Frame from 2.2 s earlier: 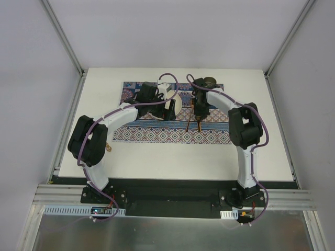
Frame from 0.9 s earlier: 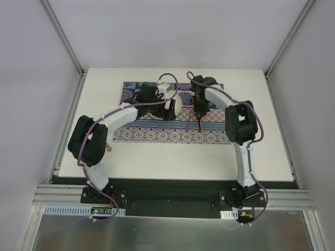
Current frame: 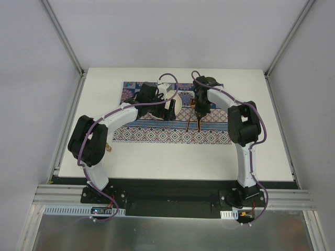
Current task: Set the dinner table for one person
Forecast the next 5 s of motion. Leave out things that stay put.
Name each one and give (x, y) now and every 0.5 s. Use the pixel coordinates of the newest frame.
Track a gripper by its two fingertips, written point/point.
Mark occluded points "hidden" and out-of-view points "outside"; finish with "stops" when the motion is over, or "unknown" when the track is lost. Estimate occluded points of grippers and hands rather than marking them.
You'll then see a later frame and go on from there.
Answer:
robot's left gripper: (163, 112)/(176, 118) (163, 112)/(176, 118) (163, 113)/(176, 118) (162, 113)/(175, 118) (151, 102)/(167, 107) (124, 102)/(144, 102) (117, 107)/(136, 105) (113, 111)/(132, 108) (98, 130)/(115, 119) (94, 138)/(106, 125) (99, 138)/(110, 124)
robot's right gripper: (200, 117)/(200, 118) (201, 117)/(201, 117) (199, 116)/(202, 117) (203, 114)/(207, 115) (209, 99)/(213, 99) (204, 115)/(208, 116) (196, 116)/(199, 116) (192, 115)/(196, 115) (194, 127)/(198, 126) (199, 130)/(202, 130) (208, 128)/(212, 128)

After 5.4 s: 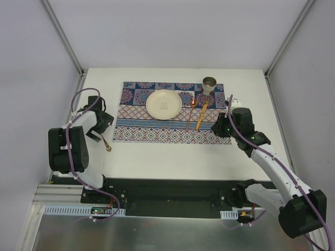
gold fork: (102, 135) (102, 135) (102, 135) (104, 134) (104, 133) (104, 133) (106, 133) (104, 134) (117, 120) (130, 108) (136, 106)
robot's left gripper: (99, 139)/(110, 125) (100, 137)/(110, 123) (100, 135)/(107, 125) (101, 134)/(106, 128) (101, 132)/(105, 129) (102, 132)/(104, 131) (103, 132)/(103, 132) (101, 131)/(101, 131) (99, 113)/(100, 113) (129, 103)/(130, 103) (136, 103)/(136, 103)
robot's right gripper: (212, 128)/(215, 128) (214, 129)/(216, 129) (215, 127)/(217, 127) (217, 126)/(219, 126) (223, 123)/(225, 123) stops

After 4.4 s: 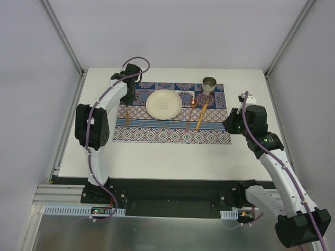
gold fork: (127, 109) (135, 106) (137, 106) stops
robot's left gripper: (126, 104)/(126, 104) (135, 103)/(135, 103) (137, 105)/(138, 105) (138, 106)/(139, 106) (134, 105)/(139, 106) (133, 100)/(140, 101) (121, 98)/(130, 97) (118, 112)/(129, 109) (117, 112)/(130, 110) (119, 110)/(132, 109) (120, 110)/(133, 109)
robot's right gripper: (224, 122)/(225, 122) (224, 122)/(226, 122) (224, 121)/(225, 121) (224, 118)/(227, 119) (222, 119)/(227, 119) (221, 111)/(228, 112) (234, 110)/(240, 113) (227, 116)/(234, 119) (220, 122)/(229, 122) (219, 125)/(229, 125) (219, 126)/(230, 125)

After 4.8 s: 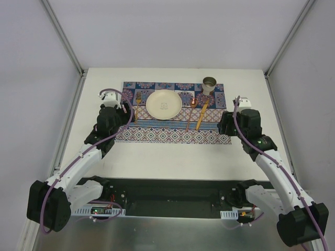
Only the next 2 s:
robot's left gripper: (120, 111)/(133, 109) (117, 111)/(130, 109) (103, 116)/(116, 110) stops
robot's right gripper: (218, 124)/(229, 124) (221, 127)/(233, 127) (222, 127)/(234, 127) (223, 127)/(235, 128) (224, 129)/(236, 129)

